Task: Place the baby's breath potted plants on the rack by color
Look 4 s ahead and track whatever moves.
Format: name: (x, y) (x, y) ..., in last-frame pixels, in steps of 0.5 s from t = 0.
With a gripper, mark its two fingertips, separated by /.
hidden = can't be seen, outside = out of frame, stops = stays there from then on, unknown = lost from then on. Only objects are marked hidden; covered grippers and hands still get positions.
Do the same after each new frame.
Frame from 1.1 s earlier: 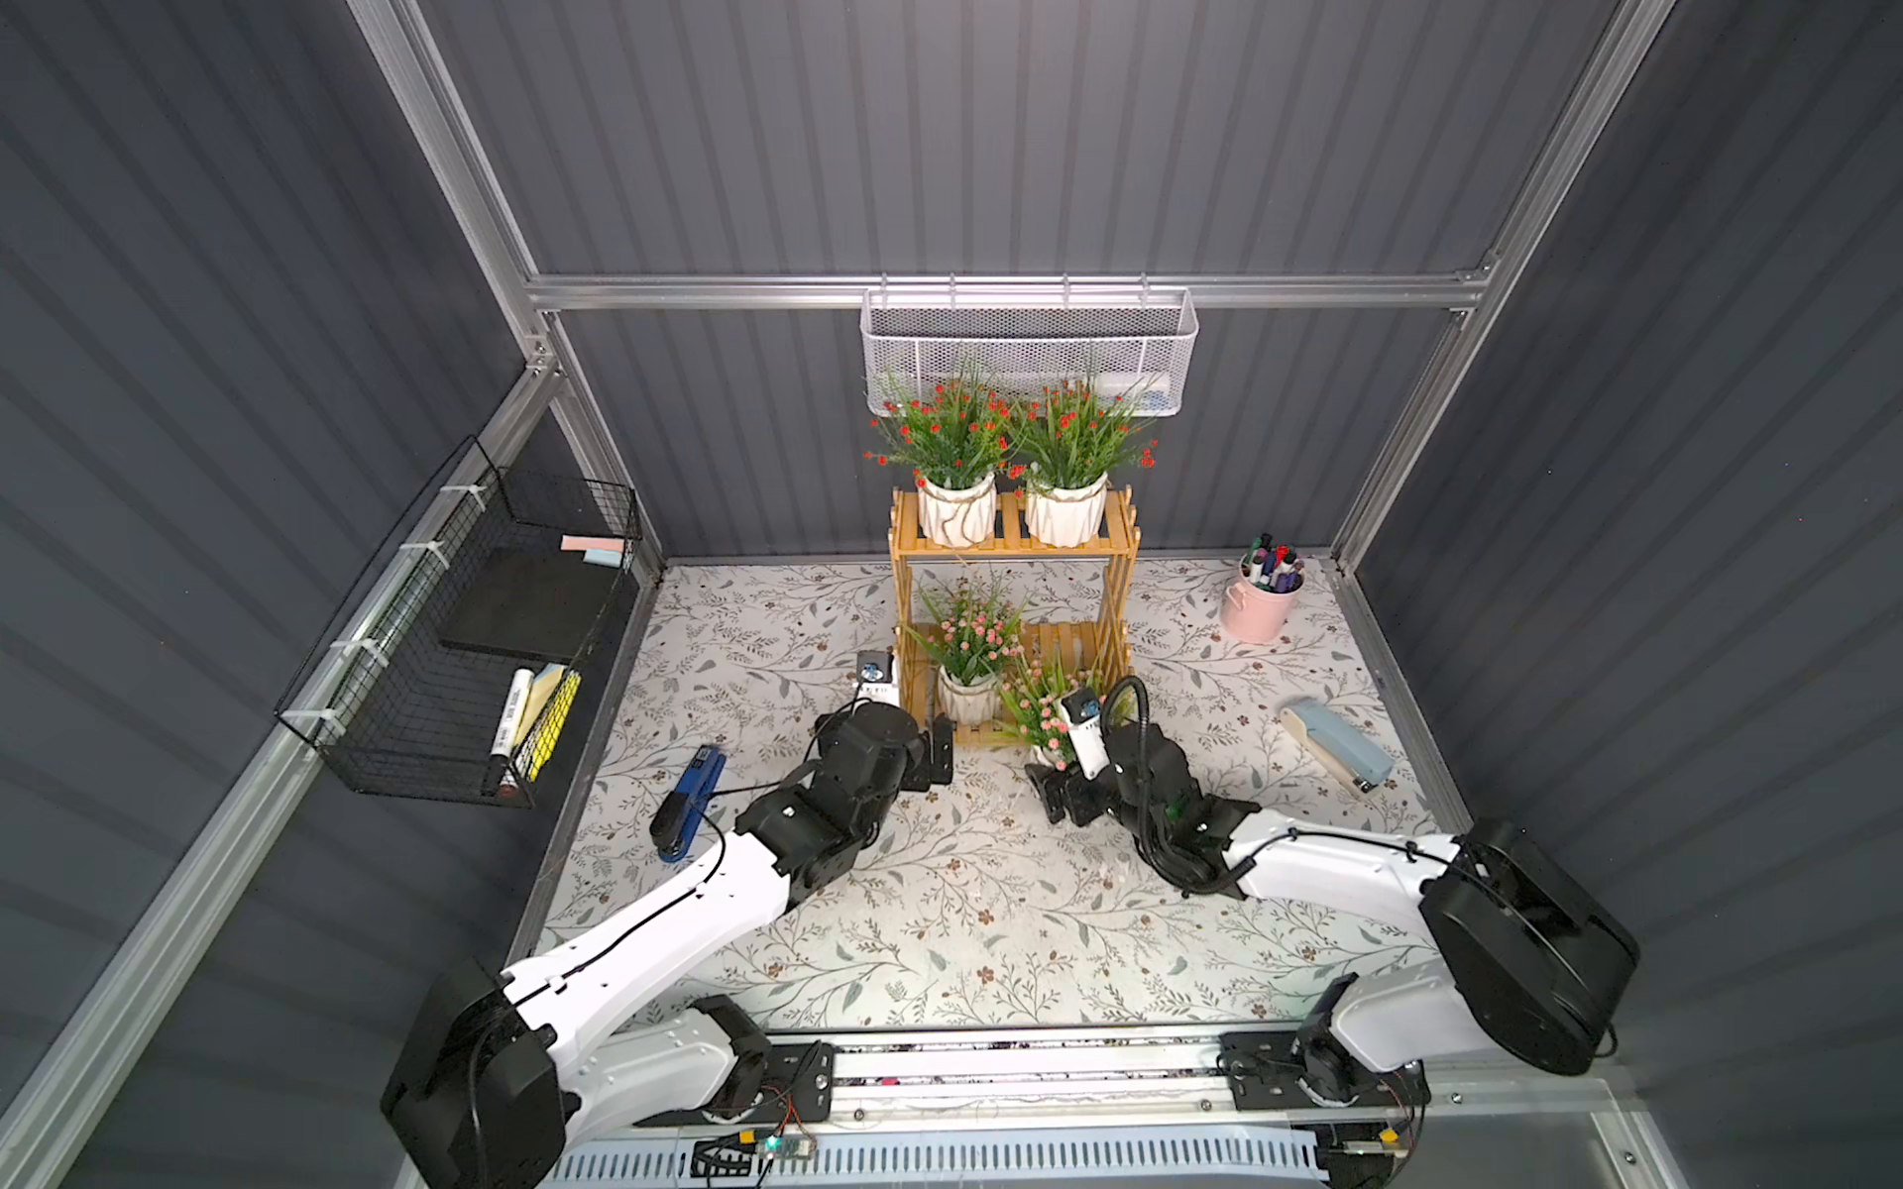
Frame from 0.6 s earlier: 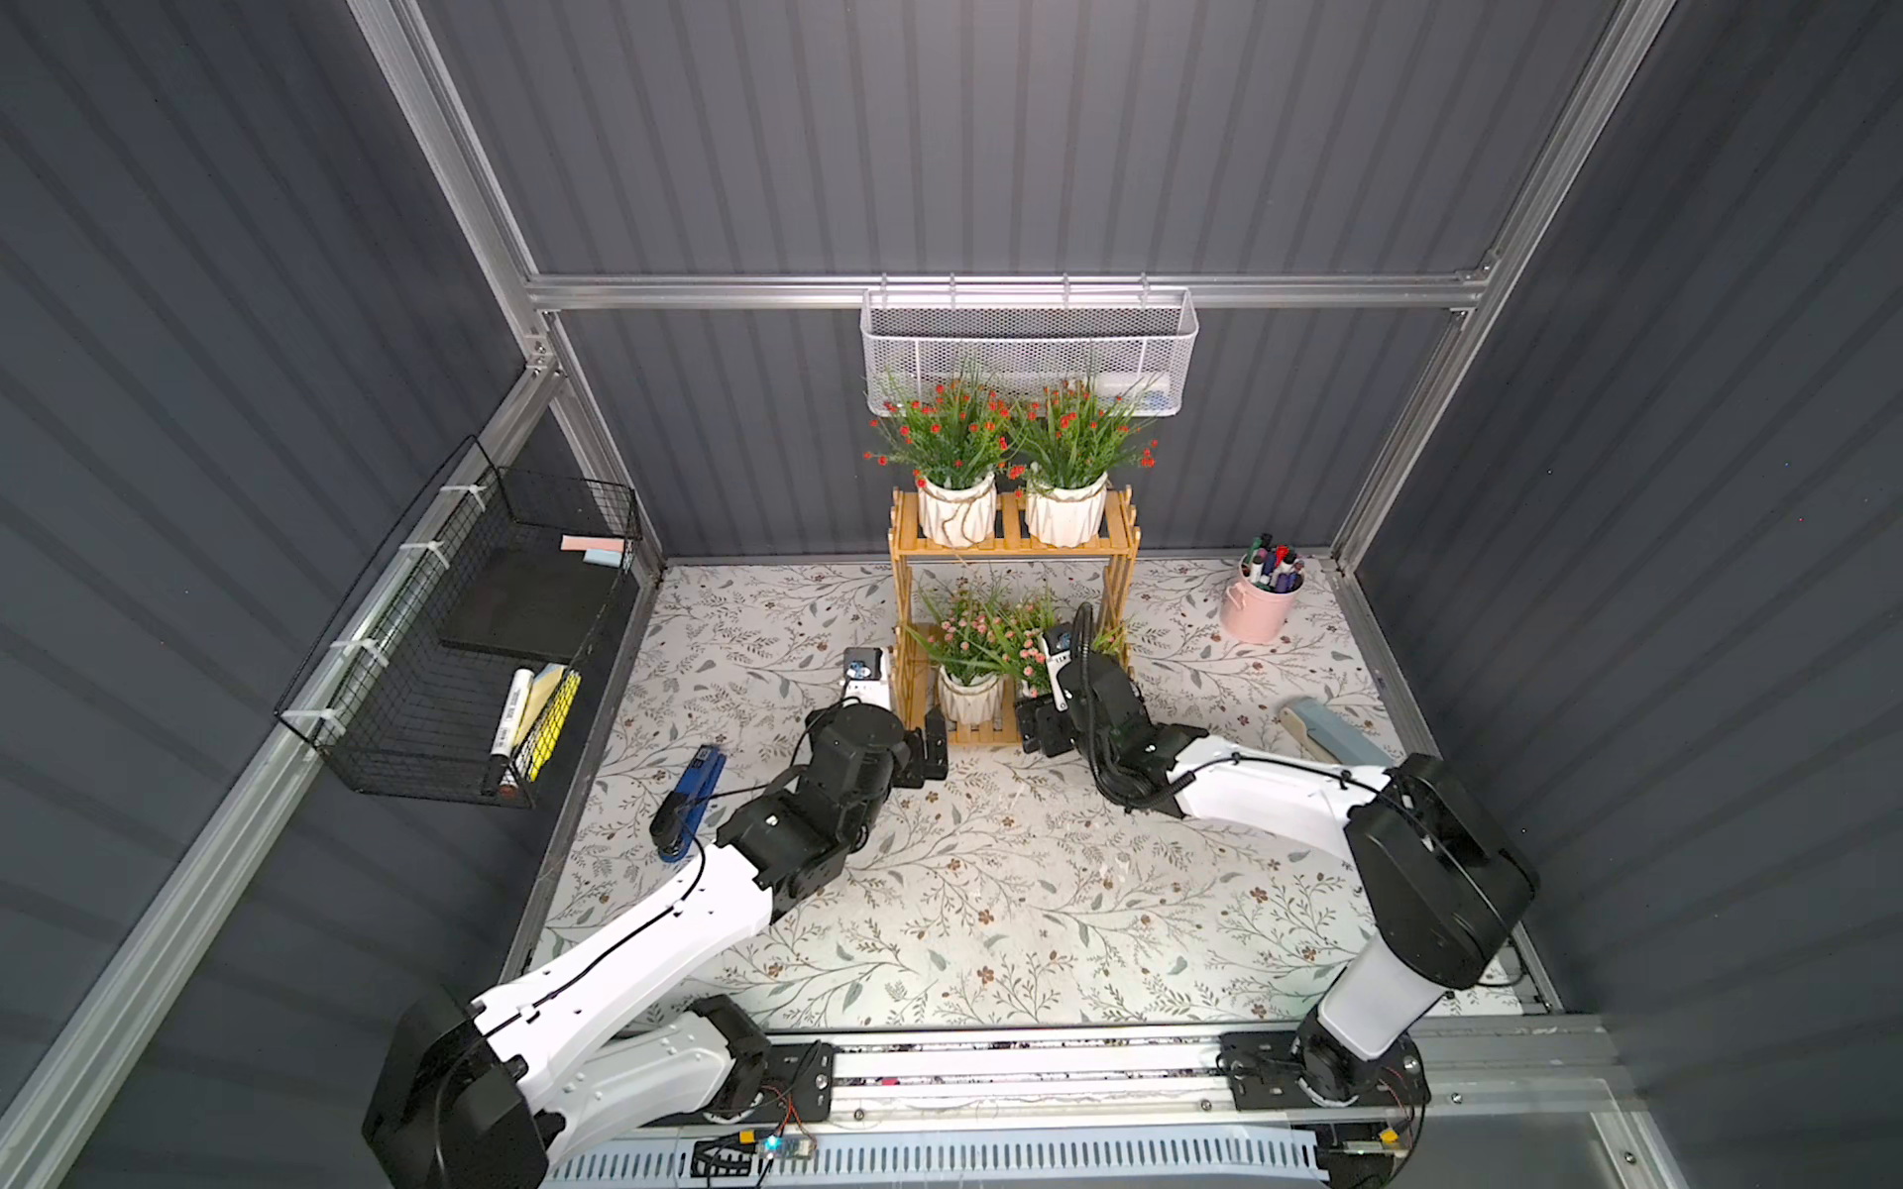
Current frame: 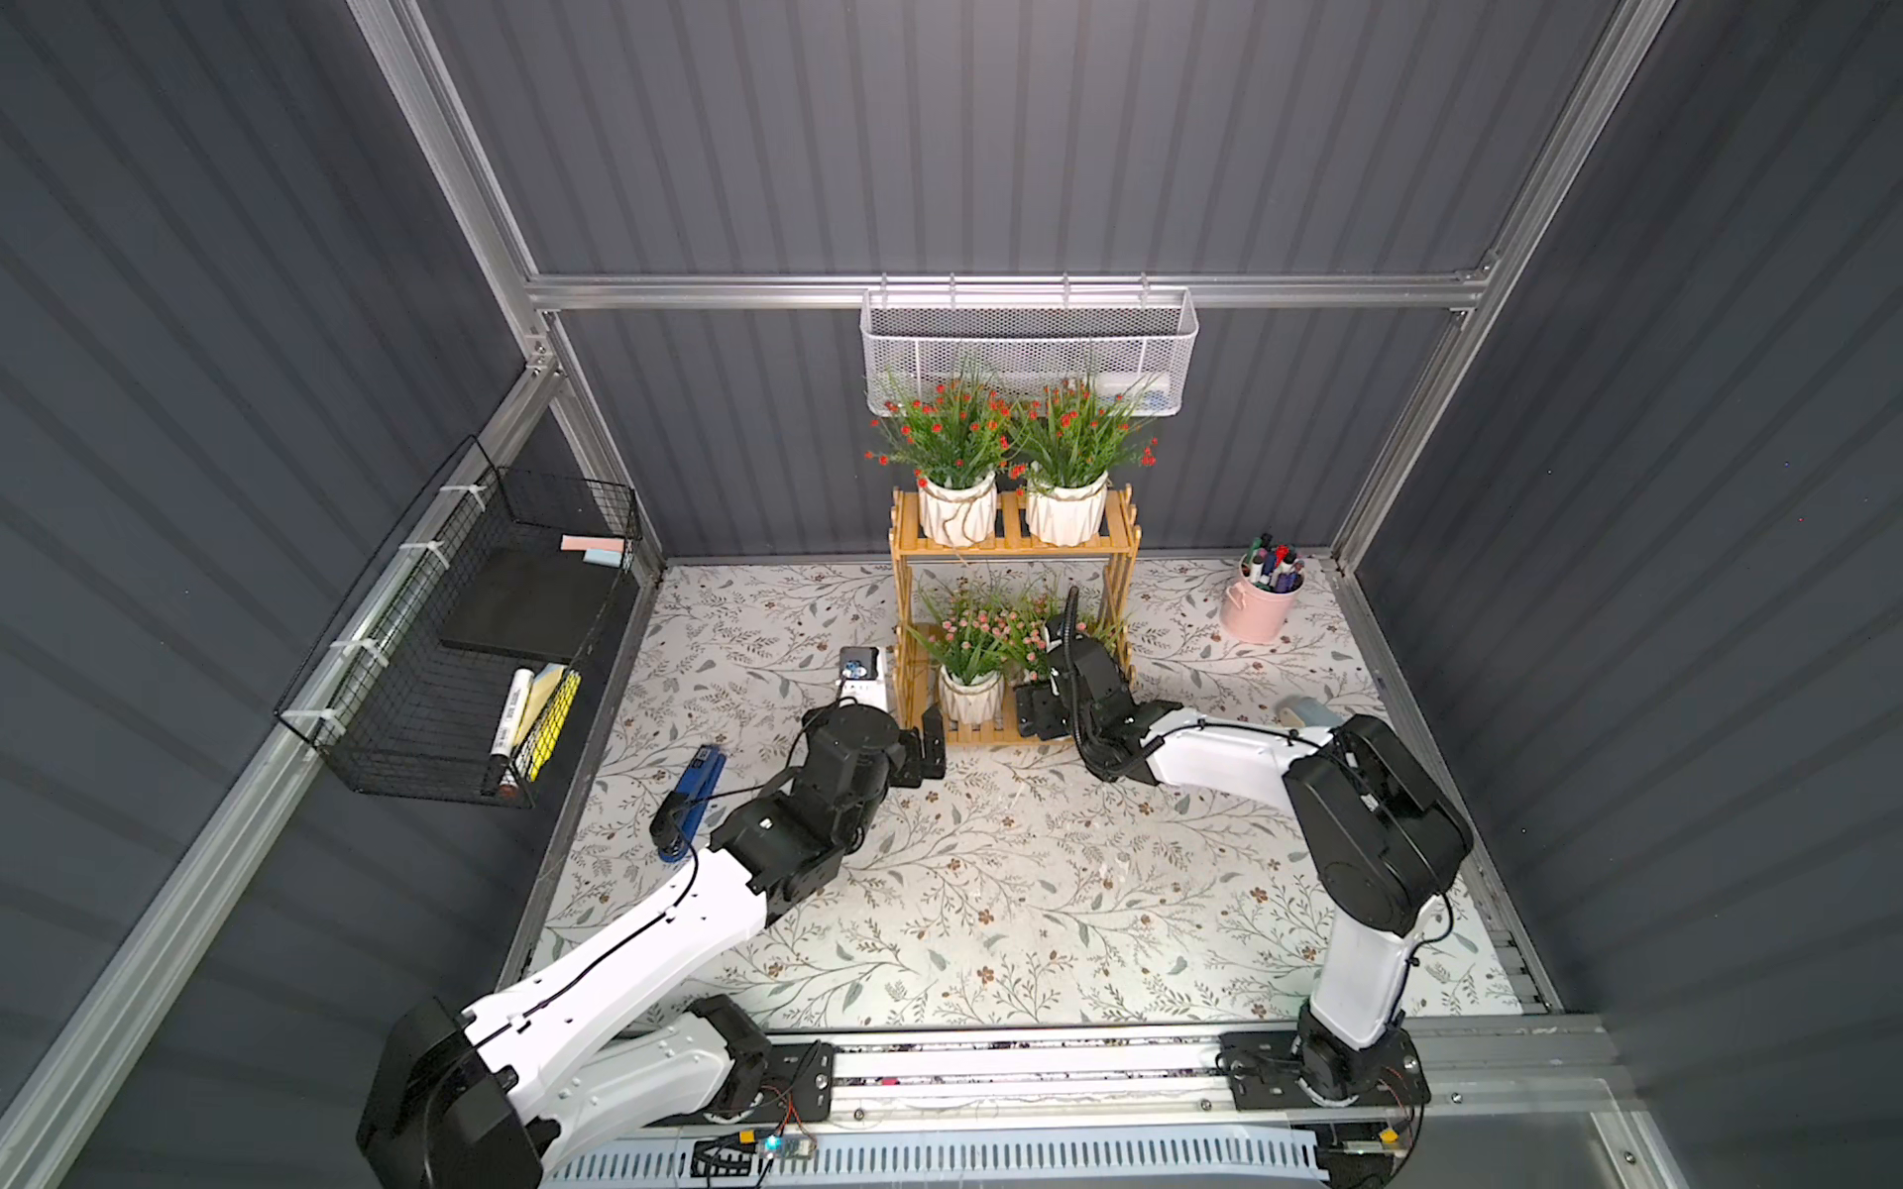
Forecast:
left gripper: (937, 707)/(919, 713) (937, 704)/(919, 710) (943, 699)/(925, 707) (953, 693)/(935, 704) (918, 670)/(902, 677) (811, 629)/(787, 641) (821, 699)/(800, 710) (806, 687)/(788, 704) (800, 684)/(785, 699)
right gripper: (1020, 684)/(1056, 681) (1020, 675)/(1056, 675) (1020, 669)/(1053, 672) (1041, 666)/(1068, 673) (1102, 689)/(1128, 688) (1208, 681)/(1231, 689) (1228, 710)/(1249, 716) (1216, 716)/(1237, 722) (1210, 708)/(1231, 717)

